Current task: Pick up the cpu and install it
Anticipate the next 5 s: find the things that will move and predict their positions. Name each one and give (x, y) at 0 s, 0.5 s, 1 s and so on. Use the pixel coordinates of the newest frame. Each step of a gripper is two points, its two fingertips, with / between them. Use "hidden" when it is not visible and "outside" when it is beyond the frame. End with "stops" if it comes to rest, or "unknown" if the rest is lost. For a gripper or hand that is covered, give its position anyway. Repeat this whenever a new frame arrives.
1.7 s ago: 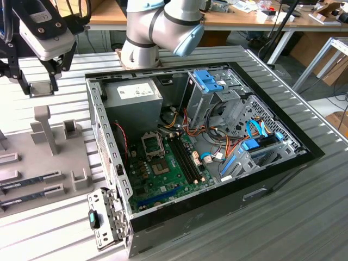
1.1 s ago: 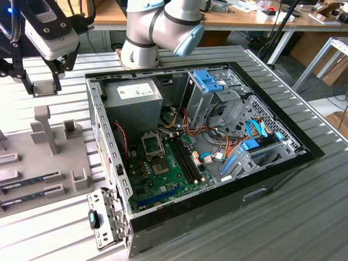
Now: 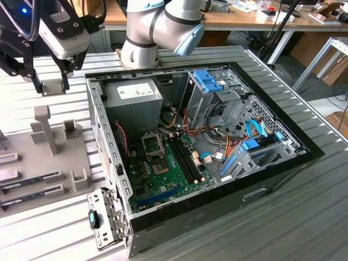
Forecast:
silver square CPU chip: (53, 88) (64, 86) (73, 85) (78, 84) (82, 84) (85, 84) (88, 84) (93, 83) (97, 83) (102, 82) (105, 82)
gripper: (65, 86)/(42, 89) (77, 85)/(54, 87) (84, 84)/(62, 86) (89, 83)/(67, 86) (92, 83)/(70, 85) (95, 83)/(74, 85) (99, 82)/(78, 85) (103, 82)/(82, 84) (108, 81)/(87, 84) (111, 81)/(91, 83) (115, 80)/(94, 83)

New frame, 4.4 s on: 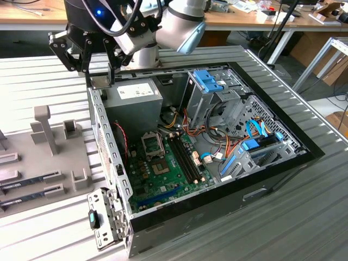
silver square CPU chip: (101, 82) (105, 82) (108, 82) (112, 81) (115, 81) (119, 80) (121, 80) (124, 80) (126, 80) (129, 79) (132, 79)
gripper: (110, 81)/(90, 83) (114, 81)/(94, 83) (117, 80)/(97, 82) (121, 80)/(101, 82) (125, 79)/(105, 82) (127, 79)/(108, 81) (130, 79)/(111, 81) (132, 79)/(114, 81) (135, 78)/(116, 81) (138, 78)/(119, 80) (140, 78)/(121, 80)

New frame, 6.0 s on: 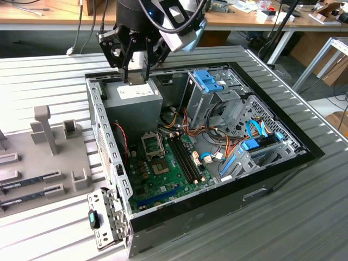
silver square CPU chip: (136, 79) (140, 78) (144, 78) (147, 78) (150, 77) (153, 77) (155, 77) stops
gripper: (144, 77)/(126, 79) (147, 77)/(129, 79) (150, 77)/(133, 79) (154, 76)/(137, 78) (157, 76)/(140, 78) (160, 76)/(143, 78) (161, 76)/(145, 78) stops

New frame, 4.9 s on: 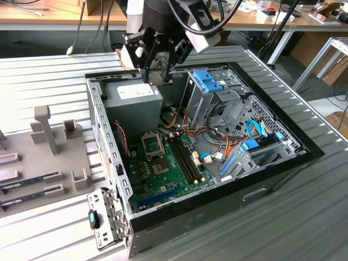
silver square CPU chip: (156, 78) (156, 79) (157, 81) (158, 82) (158, 83) (159, 84) (160, 86) (160, 87) (161, 88) (162, 89) (163, 91)
gripper: (163, 78)/(146, 80) (163, 79)/(146, 81) (164, 79)/(147, 82) (165, 81)/(148, 83) (165, 82)/(148, 84) (166, 83)/(149, 85) (167, 84)/(150, 86) (167, 85)/(150, 87) (168, 86)/(151, 88) (169, 88)/(151, 90) (169, 89)/(152, 91)

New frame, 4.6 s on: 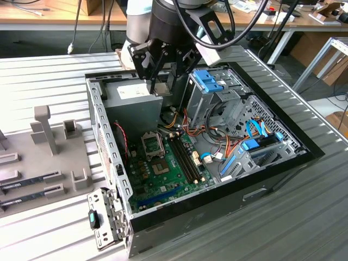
silver square CPU chip: (162, 90) (163, 91) (163, 92) (164, 93) (165, 95) (165, 96) (166, 97) (167, 99) (167, 99) stops
gripper: (169, 88)/(152, 90) (169, 89)/(152, 91) (170, 90)/(153, 92) (171, 92)/(154, 94) (172, 93)/(154, 95) (172, 94)/(155, 97) (173, 95)/(155, 98) (174, 96)/(156, 99) (174, 97)/(157, 100) stops

